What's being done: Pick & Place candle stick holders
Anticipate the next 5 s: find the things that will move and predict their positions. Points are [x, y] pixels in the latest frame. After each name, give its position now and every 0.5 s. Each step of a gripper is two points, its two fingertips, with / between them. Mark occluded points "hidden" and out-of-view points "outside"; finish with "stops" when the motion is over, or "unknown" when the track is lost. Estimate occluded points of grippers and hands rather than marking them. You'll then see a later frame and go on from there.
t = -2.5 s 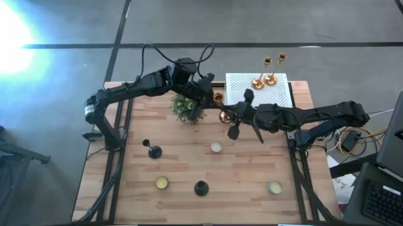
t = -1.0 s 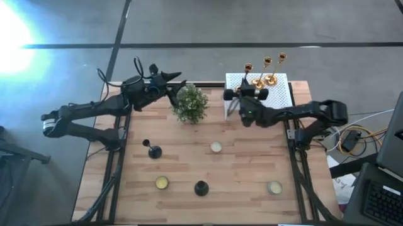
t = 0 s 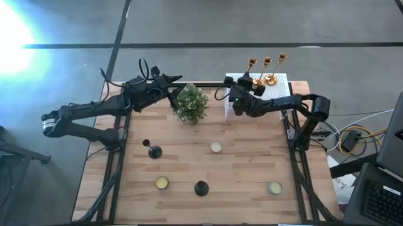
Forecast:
robot's right gripper: [247, 73]/[247, 73] [248, 71]/[248, 71] [248, 69]/[248, 69] [248, 68]/[249, 69] [248, 68]/[249, 69] [245, 68]/[251, 69] [241, 69]/[252, 71] [239, 71]/[249, 72] [241, 79]/[251, 79] [246, 99]/[256, 95] [257, 118]/[266, 110]

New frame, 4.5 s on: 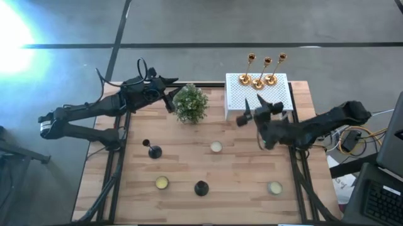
robot's right gripper: [246, 99]/[256, 95] [257, 118]/[266, 110] [283, 130]/[288, 117] [281, 171]/[276, 155] [256, 163]/[251, 153] [276, 173]/[274, 163] [282, 177]/[283, 167] [284, 175]/[287, 166] [278, 183]/[281, 169] [275, 190]/[279, 176] [276, 193]/[280, 181]

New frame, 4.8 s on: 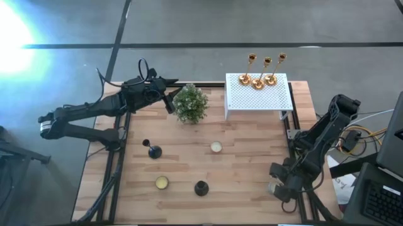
cream candle in grey cup: [275, 188] [275, 188] hidden hidden hidden hidden hidden [271, 152] [269, 136] [268, 119] [270, 106]
robot's right gripper: [276, 191]/[280, 179] [275, 197]/[279, 184] [272, 196]/[276, 183] [271, 195]/[276, 182] [273, 193]/[278, 181] [273, 193]/[277, 182] [266, 185]/[270, 174] [268, 161]/[273, 152] [266, 144]/[271, 136] [263, 127]/[268, 118] [267, 111]/[274, 103]

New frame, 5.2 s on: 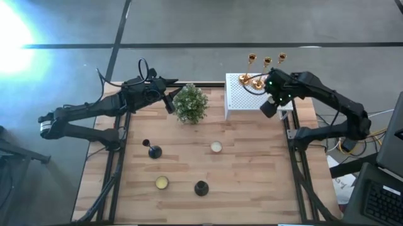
robot's right gripper: [267, 109]/[275, 102] [266, 103]/[275, 97] [266, 101]/[274, 96] [266, 105]/[275, 100] [264, 103]/[273, 97] [264, 103]/[274, 96] [270, 99]/[280, 92] [270, 105]/[273, 96] [267, 116]/[267, 112] [273, 115]/[273, 115] [267, 113]/[267, 113]

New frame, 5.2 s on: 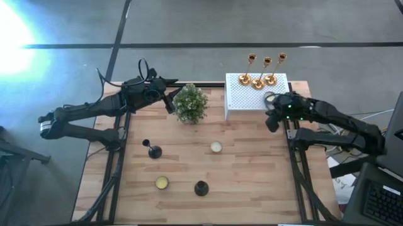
robot's right gripper: [266, 114]/[266, 114] [266, 109]/[266, 109] [265, 108]/[265, 108] [268, 104]/[268, 104] [268, 102]/[268, 102] [267, 103]/[267, 103] [271, 104]/[271, 104] [262, 128]/[262, 128] [251, 146]/[251, 146] [233, 144]/[233, 144] [227, 140]/[228, 132]

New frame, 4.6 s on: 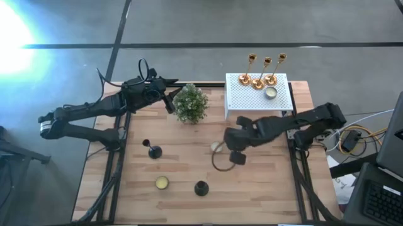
robot's right gripper: [231, 142]/[232, 142] [226, 140]/[228, 131] [219, 147]/[219, 133] [216, 149]/[217, 137] [217, 151]/[218, 140] [216, 153]/[217, 142] [215, 152]/[215, 142] [214, 149]/[215, 137] stops

